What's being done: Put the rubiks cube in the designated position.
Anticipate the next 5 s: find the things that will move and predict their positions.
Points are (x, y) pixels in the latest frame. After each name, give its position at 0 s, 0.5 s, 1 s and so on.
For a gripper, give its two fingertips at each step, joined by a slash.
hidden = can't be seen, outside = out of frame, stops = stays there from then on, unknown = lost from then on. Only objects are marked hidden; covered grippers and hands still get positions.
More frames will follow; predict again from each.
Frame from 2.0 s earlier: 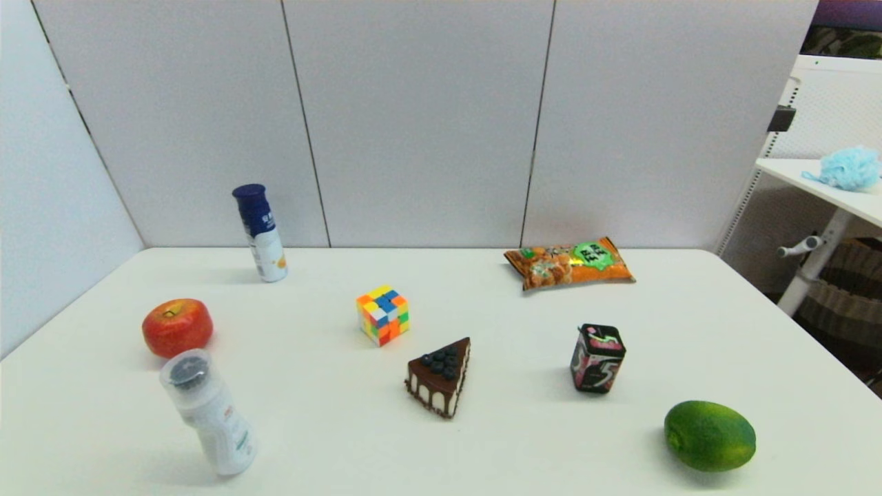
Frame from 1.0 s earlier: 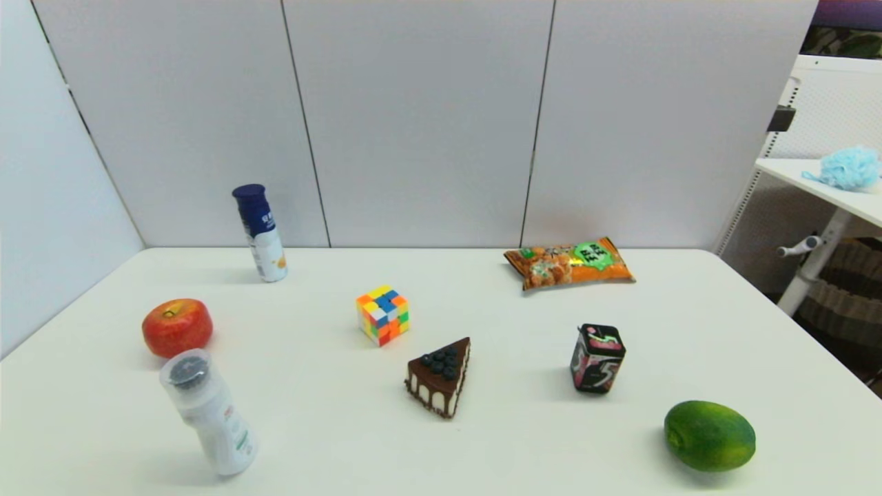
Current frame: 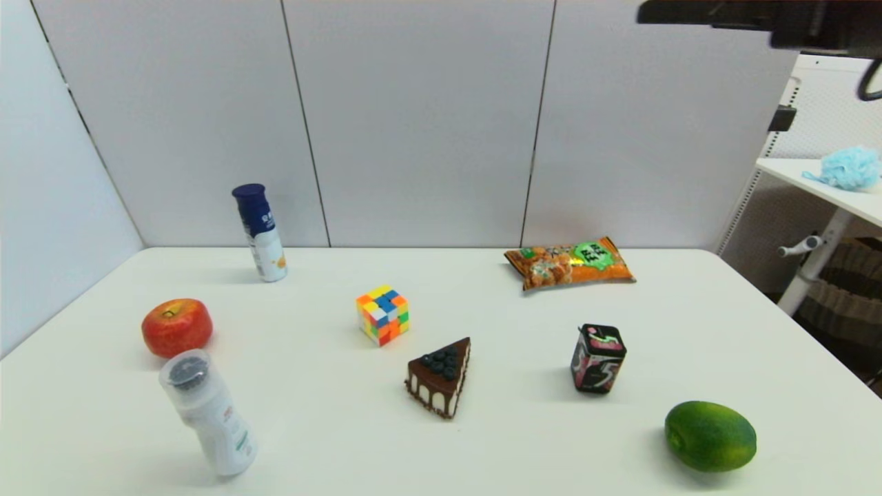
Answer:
multicolored rubiks cube: (383, 316) (383, 316) (383, 316) (383, 316) (383, 316) (383, 316) (383, 316) (384, 315) (381, 301) (460, 197) (537, 179)
robot's right gripper: (631, 8)/(711, 10) (384, 153)/(453, 125) (327, 289)/(384, 243) (348, 329)/(396, 287) (359, 330)/(406, 292) (360, 327)/(408, 293) (356, 329)/(404, 296) (366, 323)/(394, 304) (361, 314)/(389, 296) (419, 199)/(448, 190) (558, 145)/(581, 137)

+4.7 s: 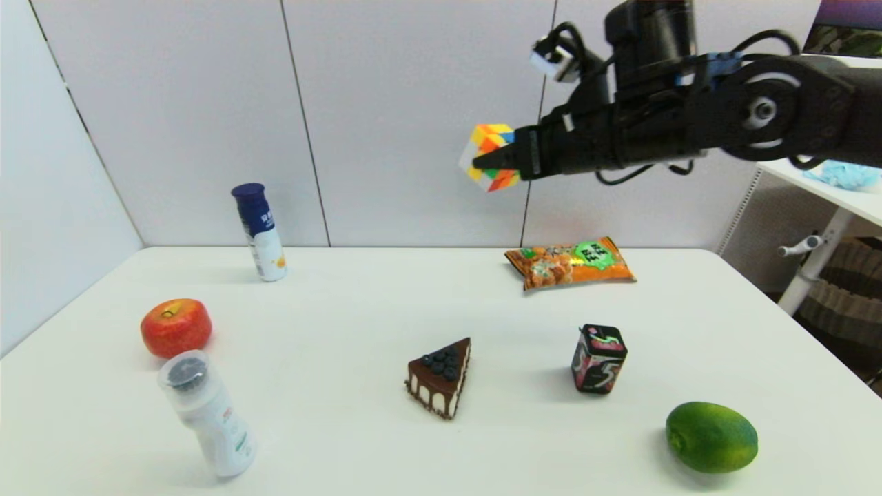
multicolored rubiks cube: (491, 157) (561, 190) (622, 227) (625, 276) (619, 295) (615, 307) stops
robot's right gripper: (472, 162)/(500, 155) (583, 164)/(606, 152) (610, 237)/(628, 221) (613, 292)/(629, 274) (608, 306)/(623, 288) (602, 313)/(622, 288) (611, 238)/(641, 212) (678, 158)/(715, 134) (803, 337)/(862, 280) outside outside

